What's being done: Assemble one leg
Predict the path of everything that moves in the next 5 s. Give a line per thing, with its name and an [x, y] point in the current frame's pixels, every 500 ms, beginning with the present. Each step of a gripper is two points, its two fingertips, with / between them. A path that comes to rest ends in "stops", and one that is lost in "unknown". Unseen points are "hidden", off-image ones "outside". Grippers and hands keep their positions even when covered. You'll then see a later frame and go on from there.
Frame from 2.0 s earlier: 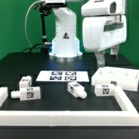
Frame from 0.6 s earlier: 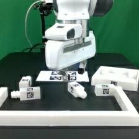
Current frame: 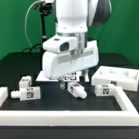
white table leg: [77, 90] [78, 89] [78, 89] [78, 89] [77, 90] [71, 88] [54, 82] [45, 82] stops
gripper: [66, 87]/[81, 81] [68, 92]/[83, 86] [68, 92]/[82, 86] [68, 95]/[83, 89] [69, 94]/[81, 89] [72, 93]/[79, 90] [50, 84]/[56, 82] [41, 85]/[51, 81] [51, 80]/[65, 75] [58, 76]/[71, 71] [94, 79]/[99, 74]

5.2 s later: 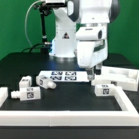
white table leg: [107, 90] [107, 90] [107, 90] [105, 89] [86, 80] [81, 77] [75, 79] [71, 80] stops
gripper: [92, 79]/[98, 75] [99, 85]/[104, 80] [102, 95]/[107, 88] [103, 92]/[105, 90] [81, 85]/[83, 83] [79, 80]/[81, 78] [67, 78]/[71, 76] [67, 82]/[70, 80] [65, 77]/[74, 72] [74, 67]/[84, 64] [75, 66]/[88, 64]

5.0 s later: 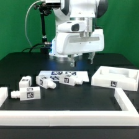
white square tabletop: [116, 78] [116, 78] [116, 78] [116, 78] [116, 78] [117, 73] [113, 64] [107, 62] [98, 66] [94, 77] [93, 87]
gripper: [75, 66]/[88, 64] [83, 65]/[100, 64] [86, 66]/[103, 66] [90, 75]/[106, 76] [94, 76]/[104, 76] [96, 74]/[97, 74] [85, 59]/[87, 59] [80, 62]/[82, 62] [68, 68]/[69, 68] [64, 78]/[66, 78] [64, 86]/[65, 86]

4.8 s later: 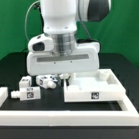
white square tabletop: [93, 86] [93, 87] [94, 99] [94, 102] stops
gripper: [64, 86]/[65, 86] [61, 89]/[63, 89] [65, 98]/[67, 98] [65, 103]/[66, 103] [60, 103]/[70, 103] [52, 83]/[73, 82] [54, 80]/[75, 79] [56, 73]/[76, 71] [56, 73]/[76, 71] [65, 71]/[80, 68] [66, 75]/[80, 71]

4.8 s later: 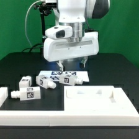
white table leg: [70, 80] [70, 80] [71, 79] [72, 79] [82, 74] [96, 73] [97, 74] [98, 73] [99, 74] [98, 76] [99, 78]
gripper: [64, 71]/[80, 68] [66, 81]/[79, 77] [68, 82]/[77, 79] [73, 80]/[78, 78] [83, 76]/[87, 74] [98, 75]/[100, 72] [98, 75]/[101, 73] [102, 75]/[101, 72] [104, 76]/[99, 74] [105, 76]/[98, 74] [105, 79]/[99, 76]

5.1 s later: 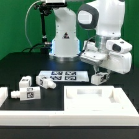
gripper: [106, 79]/[100, 76] [109, 80]/[96, 75] [105, 73]/[96, 67] [101, 74]/[98, 69] [96, 72]/[107, 69] [97, 70]/[112, 69] [95, 69]/[113, 71] [94, 70]/[111, 74] [86, 72]/[102, 75] [86, 74]/[101, 78] [89, 74]/[103, 79]

